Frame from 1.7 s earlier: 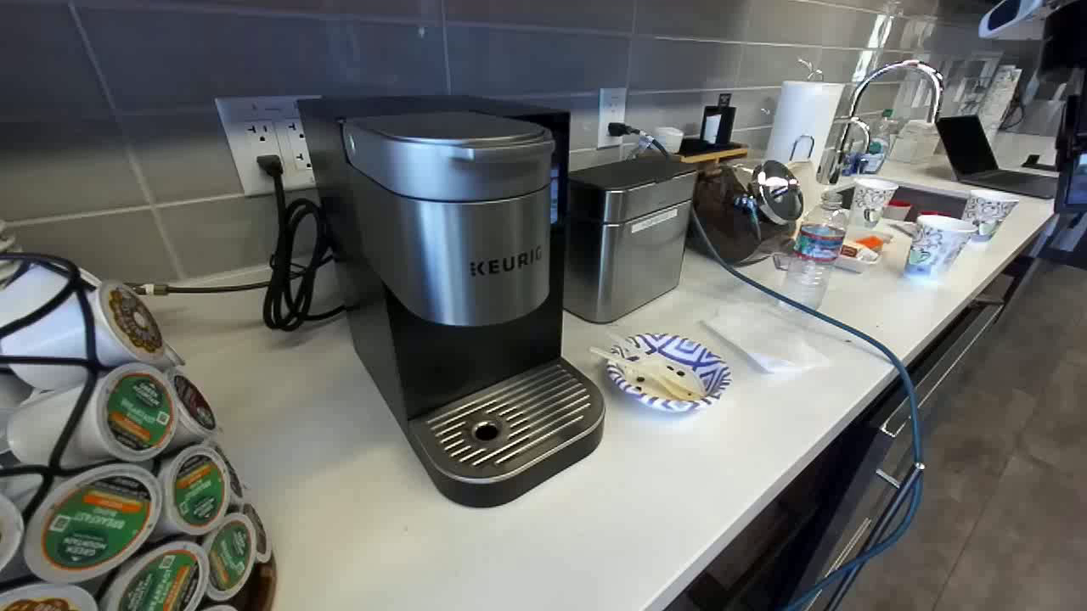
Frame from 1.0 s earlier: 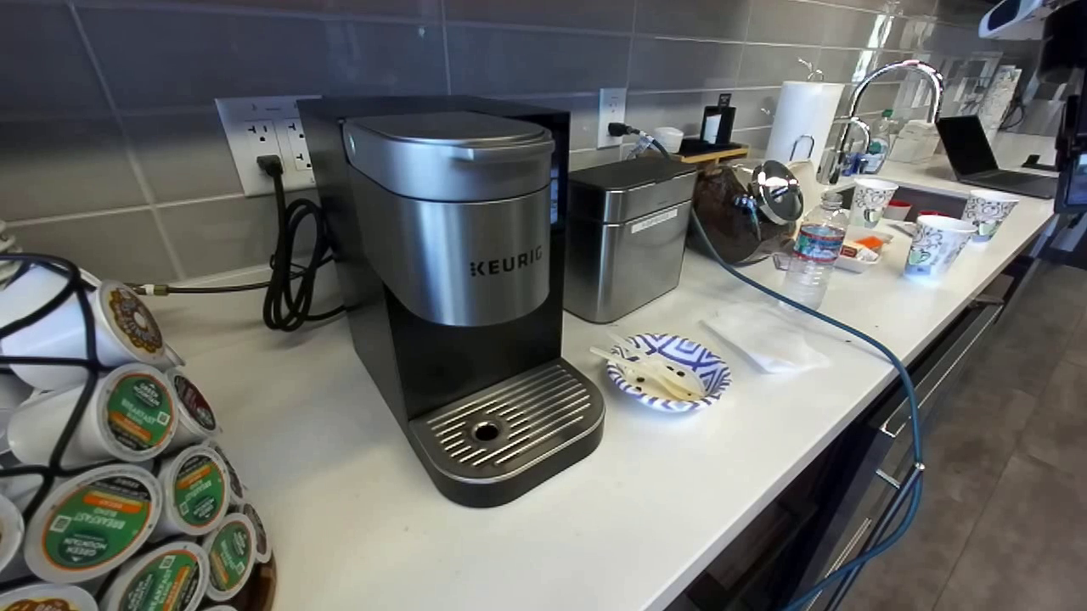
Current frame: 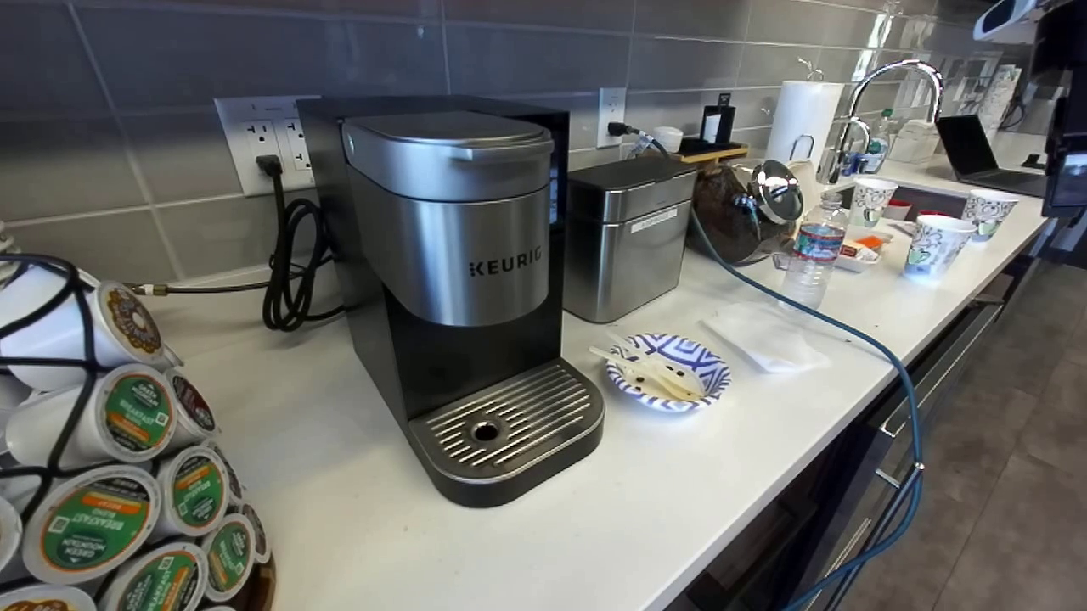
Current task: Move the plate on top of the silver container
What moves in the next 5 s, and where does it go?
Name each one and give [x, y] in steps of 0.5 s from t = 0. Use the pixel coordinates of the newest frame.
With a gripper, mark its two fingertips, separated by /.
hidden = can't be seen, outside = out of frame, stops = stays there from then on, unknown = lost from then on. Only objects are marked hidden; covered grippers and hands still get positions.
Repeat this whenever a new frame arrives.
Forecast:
blue and white patterned paper plate: [668, 373] [668, 373] [668, 373] [668, 373] [668, 373] [668, 373] [668, 373] [668, 373] [662, 373] [661, 359] [678, 315]
gripper: [1057, 217]/[1067, 210] [1028, 236]/[1032, 229] [1011, 235]/[1011, 225] [871, 240]/[840, 219] [819, 322]/[778, 306] [808, 342]/[767, 322] [753, 354]/[719, 321] [727, 370]/[698, 340] [703, 375]/[687, 359] [697, 364]/[696, 363] [706, 349]/[705, 348]

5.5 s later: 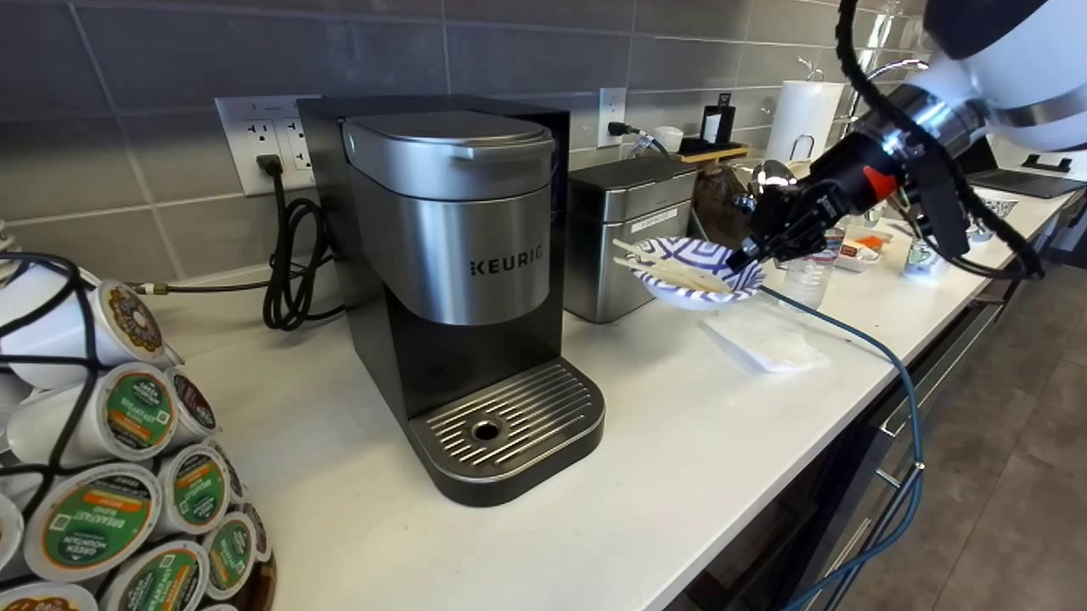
blue and white patterned paper plate: [695, 272] [697, 217] [682, 152] [663, 138] [640, 141] [621, 135] [621, 140] [625, 144] [627, 147] [633, 151] [639, 156]
gripper: [732, 274]/[731, 274] [752, 204]/[751, 203] [726, 152]/[725, 150] [710, 155]/[709, 154] [678, 145]/[676, 144] [663, 133]/[662, 132] [656, 148]/[655, 147] [665, 146]/[664, 146] [666, 149]/[664, 148] [673, 152]/[671, 151] [691, 163]/[668, 146]

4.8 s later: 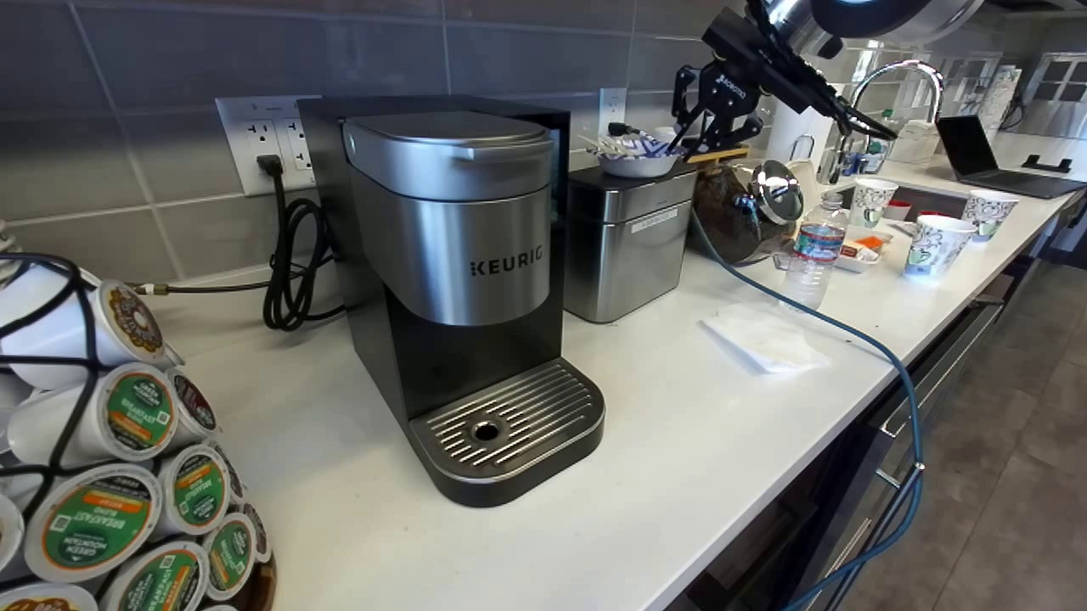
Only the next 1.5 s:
gripper: [683, 159]/[671, 150] [705, 160]/[666, 131] [773, 112]/[721, 81] [847, 70]/[805, 29]

